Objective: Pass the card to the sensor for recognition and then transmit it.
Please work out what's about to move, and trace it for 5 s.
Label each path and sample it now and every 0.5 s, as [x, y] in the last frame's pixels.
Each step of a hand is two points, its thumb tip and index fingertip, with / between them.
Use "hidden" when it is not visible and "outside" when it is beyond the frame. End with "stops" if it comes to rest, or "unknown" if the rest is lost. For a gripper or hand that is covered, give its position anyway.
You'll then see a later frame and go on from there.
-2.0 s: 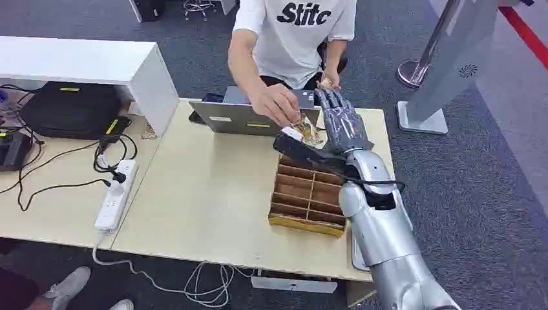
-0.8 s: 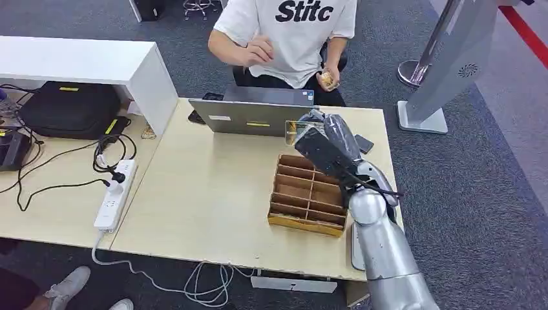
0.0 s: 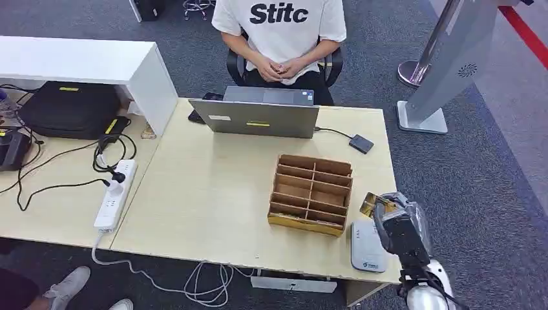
gold card: [376, 206] [390, 218] [382, 227] [374, 225] [363, 190] [305, 137] [271, 104] hidden hidden hidden [287, 78]
robot hand: [378, 206]/[383, 196] [392, 219]/[394, 209] [382, 225]/[382, 215] [372, 221]/[374, 211] [360, 186]/[362, 175] [301, 135]/[303, 118] [263, 107]/[268, 80] [256, 112]/[267, 69] [254, 140]/[256, 75] [274, 217]/[289, 145] [284, 242]/[298, 176]
human hand on the left: [281, 69]/[281, 79] [277, 71]/[277, 81] [277, 71]/[277, 81] [277, 71]/[277, 81] [276, 73]/[276, 85] [270, 81]/[267, 104] [267, 81]/[263, 107] [268, 69]/[267, 84] [277, 69]/[277, 75] [281, 73]/[278, 84] [289, 70]/[286, 85]
human hand on the right: [282, 66]/[280, 75] [278, 69]/[275, 77] [278, 69]/[275, 77] [278, 69]/[275, 77] [281, 69]/[278, 78] [294, 73]/[293, 82] [301, 73]/[300, 81] [296, 68]/[293, 75] [280, 69]/[280, 76] [287, 73]/[284, 82] [290, 75]/[288, 84]

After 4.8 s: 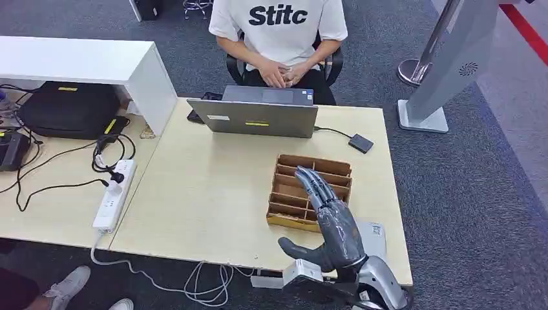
robot hand: [280, 241]/[296, 172] [290, 244]/[301, 182] [301, 246]/[305, 191] [311, 248]/[310, 200] [309, 243]/[308, 195] [310, 245]/[310, 196] [316, 244]/[318, 194] [322, 240]/[326, 192] [321, 236]/[324, 192] [323, 226]/[324, 199] [324, 209]/[325, 197]

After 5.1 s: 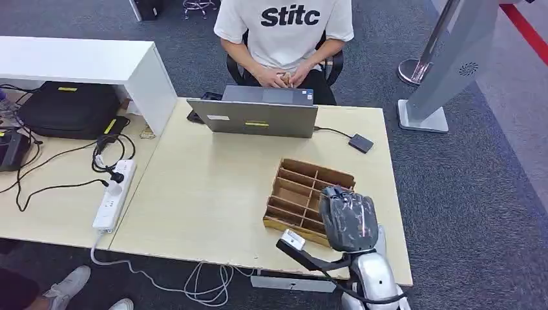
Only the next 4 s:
gold card: [287, 80] [288, 80] [301, 82] [303, 82] [301, 79] [295, 73] [294, 70] [304, 57] [348, 110]
thin brown card: hidden [312, 147] [302, 104] [305, 104] [302, 94] [295, 77] [293, 69] [293, 57] [328, 194]
robot hand: [325, 201]/[327, 190] [302, 140]/[305, 128] [300, 101]/[304, 90] [305, 105]/[309, 87] [350, 155]/[368, 139] [422, 234]/[461, 229] outside outside outside
human hand on the left: [286, 73]/[285, 86] [285, 68]/[285, 86] [296, 95]/[275, 110] [302, 99]/[290, 111] [300, 91]/[292, 101] [292, 75]/[286, 84] [293, 66]/[286, 77] [288, 56]/[286, 59] [323, 186]/[324, 197]
human hand on the right: [292, 77]/[290, 86] [293, 77]/[291, 86] [301, 80]/[303, 88] [304, 80]/[306, 88] [303, 77]/[302, 85] [298, 70]/[296, 79] [295, 66]/[291, 73] [299, 58]/[293, 65] [345, 114]/[340, 125]

